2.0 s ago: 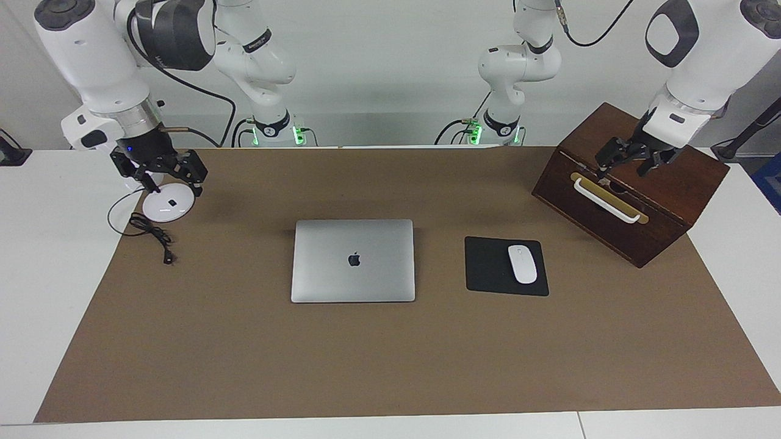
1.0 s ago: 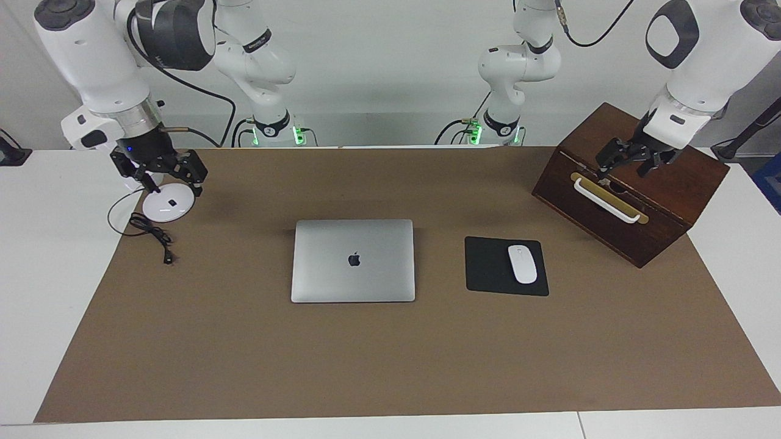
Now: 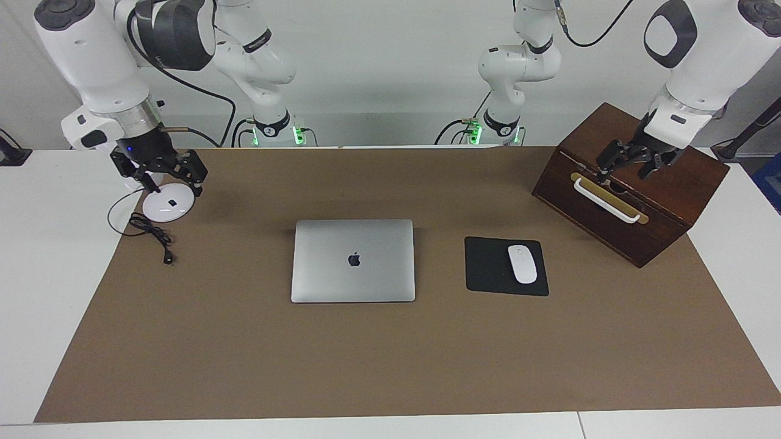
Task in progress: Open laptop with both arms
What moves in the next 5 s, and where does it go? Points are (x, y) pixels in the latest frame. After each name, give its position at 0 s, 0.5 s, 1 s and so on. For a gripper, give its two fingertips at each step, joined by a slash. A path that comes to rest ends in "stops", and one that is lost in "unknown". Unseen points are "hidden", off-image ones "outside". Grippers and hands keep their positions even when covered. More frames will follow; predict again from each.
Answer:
robot's left gripper: (602, 179)/(640, 175) (604, 181)/(640, 176) (605, 184)/(639, 175) (604, 184)/(635, 176) (619, 184)/(621, 184) (621, 187)/(621, 187) (607, 204)/(608, 204) (554, 219)/(554, 219) (509, 216)/(509, 216) (471, 210)/(471, 211) (442, 213)/(442, 213)
robot's right gripper: (154, 190)/(197, 193) (154, 190)/(197, 193) (148, 190)/(191, 194) (150, 192)/(194, 195) (164, 207)/(209, 208) (212, 221)/(252, 217) (270, 219)/(303, 211) (314, 206)/(338, 198) (335, 199)/(351, 196) (347, 194)/(357, 196) (346, 198)/(356, 202)

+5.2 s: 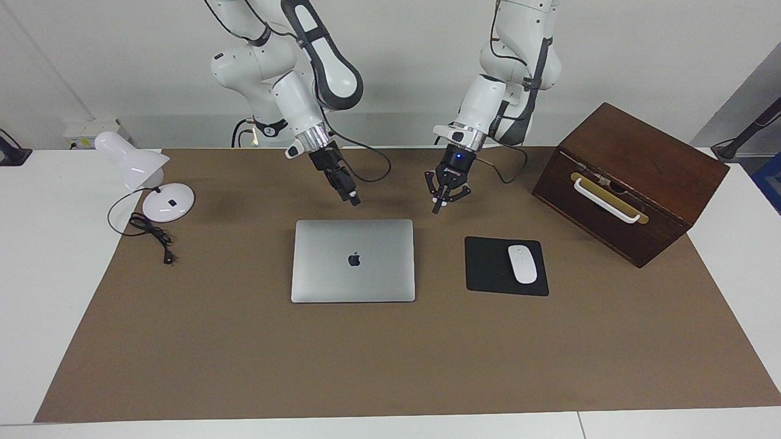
robot's left gripper: (435, 213)/(435, 214) (424, 215)/(425, 215) (416, 226)/(416, 226) (412, 234)/(412, 234) (408, 238)/(408, 238) stops
robot's right gripper: (347, 200)/(357, 204) (350, 205)/(359, 209) (349, 210)/(358, 216) (350, 215)/(358, 222) (352, 221)/(361, 228) (355, 224)/(363, 231) (360, 226)/(368, 232) (366, 231)/(374, 237) (371, 239)/(377, 242) (373, 246)/(378, 246) (369, 250)/(373, 247)

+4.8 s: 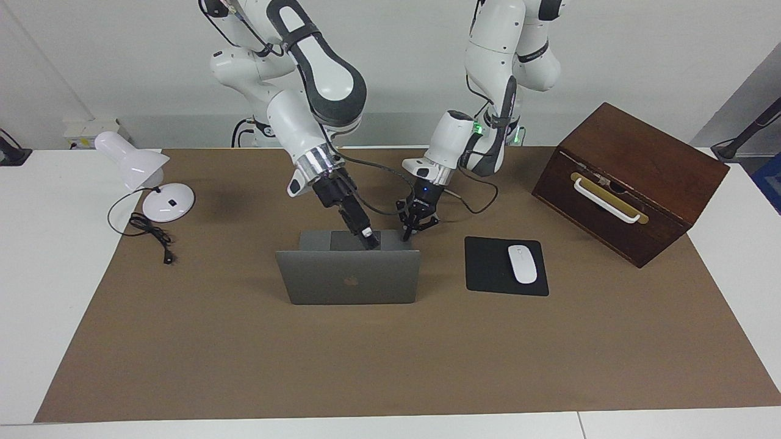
robot's right gripper: (371, 248)/(376, 247) (367, 255)/(369, 252) (372, 253)/(375, 250) (393, 242)/(399, 239) (370, 259)/(380, 252) (343, 243)/(363, 246) (292, 223)/(320, 230) (226, 203)/(268, 202) (178, 199)/(225, 196) (177, 204)/(222, 202) (171, 203)/(214, 204)

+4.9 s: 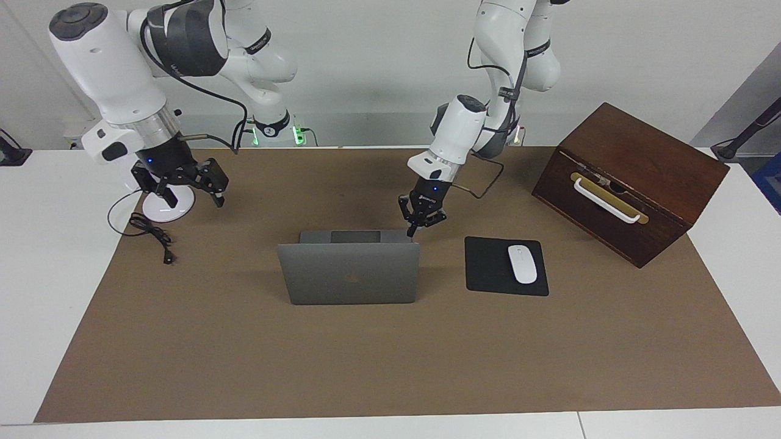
robot's left gripper: (410, 236)/(410, 236) (427, 227)/(427, 228) (447, 218)/(447, 218) (478, 208)/(479, 208) (509, 193)/(526, 199) (538, 181)/(576, 194) (593, 180)/(631, 187) (606, 185)/(642, 182) (621, 168)/(656, 161) (630, 163)/(662, 154) (614, 173)/(647, 164)
robot's right gripper: (176, 205)/(219, 204) (147, 201)/(190, 203) stops

